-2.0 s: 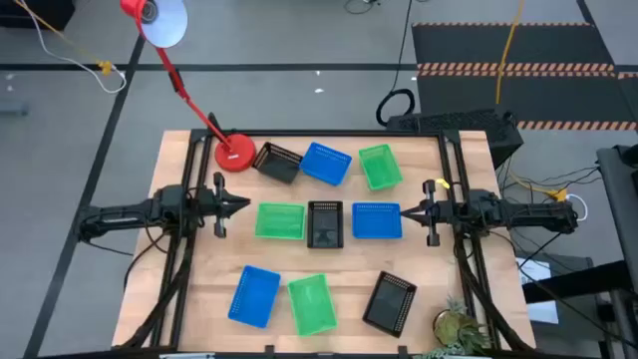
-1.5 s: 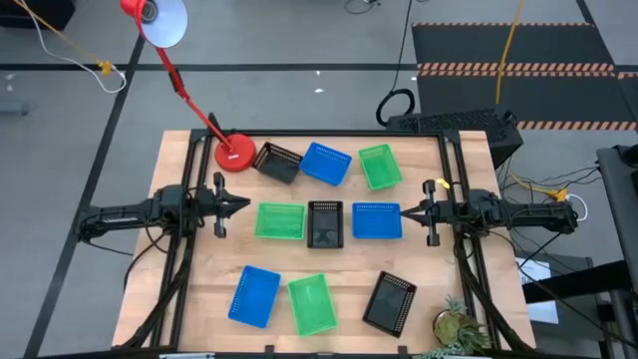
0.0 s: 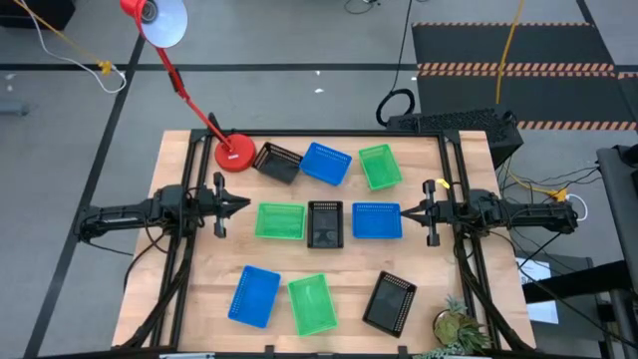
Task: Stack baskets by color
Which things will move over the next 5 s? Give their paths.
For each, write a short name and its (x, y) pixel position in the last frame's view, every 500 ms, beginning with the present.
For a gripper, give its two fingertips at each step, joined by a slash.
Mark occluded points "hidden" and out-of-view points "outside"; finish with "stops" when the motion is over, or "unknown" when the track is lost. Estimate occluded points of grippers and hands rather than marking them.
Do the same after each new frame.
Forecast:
robot's left gripper: (251, 202)/(251, 204) (251, 202)/(251, 204) (251, 202)/(251, 204) (251, 202)/(251, 204) (251, 202)/(251, 204) (251, 202)/(251, 204) (250, 200)/(250, 202) (250, 200)/(250, 202) (250, 200)/(250, 202) (245, 195)/(245, 197) (231, 178)/(231, 180)
robot's right gripper: (399, 216)/(399, 216) (399, 216)/(399, 216) (399, 216)/(399, 216) (399, 216)/(399, 216) (399, 216)/(399, 216) (399, 216)/(399, 216) (406, 193)/(406, 193) (402, 168)/(402, 168) (400, 170)/(400, 170) (401, 175)/(401, 175) (400, 176)/(400, 176)

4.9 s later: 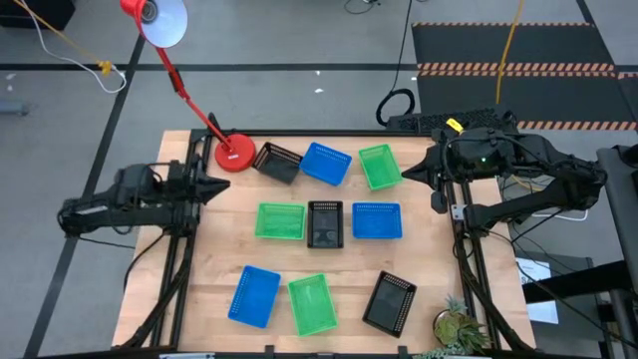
green plastic basket: (380, 167) (380, 167) (380, 167) (380, 167) (380, 167) (380, 166) (381, 164) (376, 162) (375, 161) (374, 160) (356, 176)
robot's left gripper: (232, 182)/(232, 184) (241, 163)/(241, 165) (267, 171)/(267, 174) (292, 188)/(292, 190) (291, 191)/(291, 194) (290, 200)/(290, 202) (290, 200)/(290, 202) (290, 200)/(290, 202) (290, 200)/(290, 202) (291, 199)/(291, 202) (306, 201)/(306, 205)
robot's right gripper: (401, 175)/(401, 175) (397, 178)/(397, 178) (396, 178)/(396, 178) (384, 181)/(384, 181) (372, 173)/(372, 173) (382, 181)/(382, 175) (385, 184)/(384, 177) (385, 178)/(384, 174) (382, 178)/(380, 172) (379, 171)/(379, 170) (370, 201)/(370, 201)

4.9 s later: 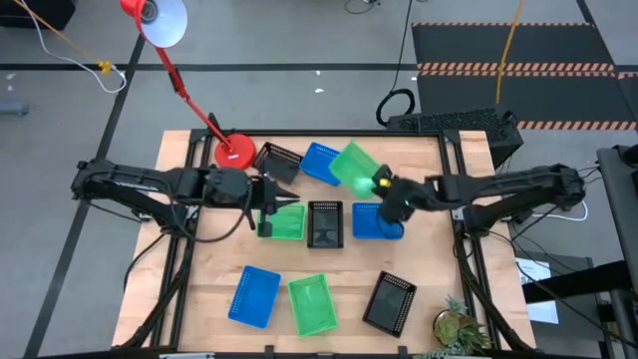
green plastic basket: (358, 170) (349, 202) (346, 216) (347, 216) (345, 217) (339, 215) (318, 207) (293, 203) (287, 209) (286, 216) (281, 219)
robot's left gripper: (300, 198)/(300, 201) (328, 221)/(326, 238) (338, 232)/(335, 245) (335, 224)/(332, 236) (333, 227)/(331, 236) (328, 233)/(328, 233) (313, 224)/(313, 224) (286, 222)/(286, 223) (285, 229)/(285, 229) (284, 238)/(284, 239) (280, 238)/(280, 239)
robot's right gripper: (371, 191)/(371, 191) (363, 226)/(363, 226) (360, 233)/(360, 233) (360, 233)/(360, 233) (359, 233)/(359, 233) (357, 237)/(355, 232) (361, 257)/(358, 244) (375, 254)/(373, 237) (375, 244)/(375, 228) stops

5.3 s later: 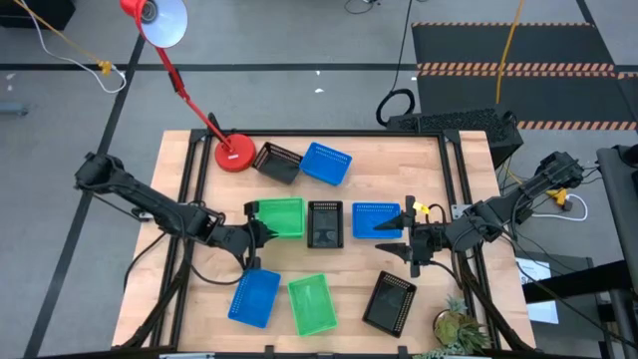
robot's left gripper: (278, 235)/(278, 235) (277, 234)/(277, 234) (277, 232)/(277, 236) (278, 226)/(278, 238) (278, 216)/(280, 228) (274, 180)/(276, 189) (269, 173)/(270, 181) (271, 168)/(272, 176) (268, 170)/(268, 173) (268, 171)/(268, 171) (276, 175)/(275, 175)
robot's right gripper: (376, 245)/(375, 228) (376, 245)/(375, 228) (376, 245)/(375, 228) (376, 245)/(375, 228) (376, 245)/(375, 228) (372, 236)/(372, 220) (364, 216)/(366, 201) (363, 209)/(366, 194) (363, 208)/(366, 193) (363, 208)/(366, 193) (335, 219)/(336, 204)

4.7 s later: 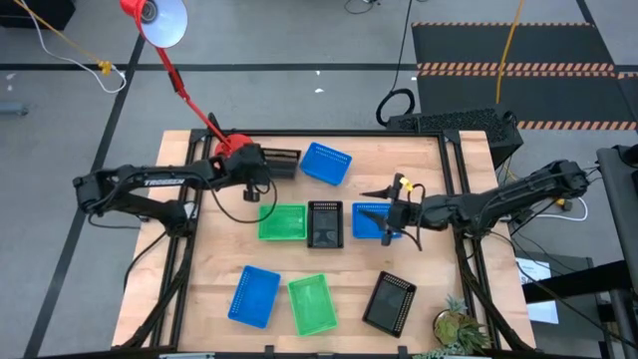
black plastic basket: (276, 163) (287, 169) (296, 176) (301, 185) (307, 194) (319, 208) (324, 217) stops
robot's left gripper: (269, 170)/(269, 170) (278, 178)/(278, 178) (283, 187)/(283, 187) (286, 190)/(286, 190) (287, 184)/(287, 188) (279, 194)/(281, 205) (284, 228)/(284, 242) (283, 231)/(284, 244) (274, 233)/(274, 237) (270, 235)/(271, 238) (266, 234)/(266, 237)
robot's right gripper: (358, 210)/(361, 195) (320, 216)/(319, 200) (317, 204)/(314, 192) (317, 199)/(316, 195) (318, 207)/(318, 206) (331, 235)/(331, 235) (336, 244)/(336, 244) (336, 245)/(336, 245) stops

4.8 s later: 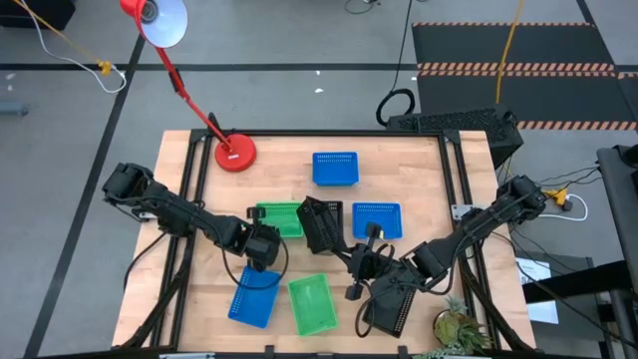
robot's left gripper: (269, 235)/(269, 238) (267, 234)/(267, 237) (266, 227)/(266, 230) (266, 234)/(266, 237) (264, 232)/(264, 236) (269, 223)/(269, 238) (283, 231)/(284, 244) (283, 227)/(285, 238) stops
robot's right gripper: (334, 248)/(334, 248) (333, 247)/(333, 247) (327, 240)/(327, 240) (323, 246)/(323, 245) (325, 245)/(326, 245) (326, 243)/(327, 242) (327, 244)/(328, 244) (330, 236)/(331, 235) (329, 236)/(329, 234) (327, 246)/(329, 239) (349, 246)/(349, 242)

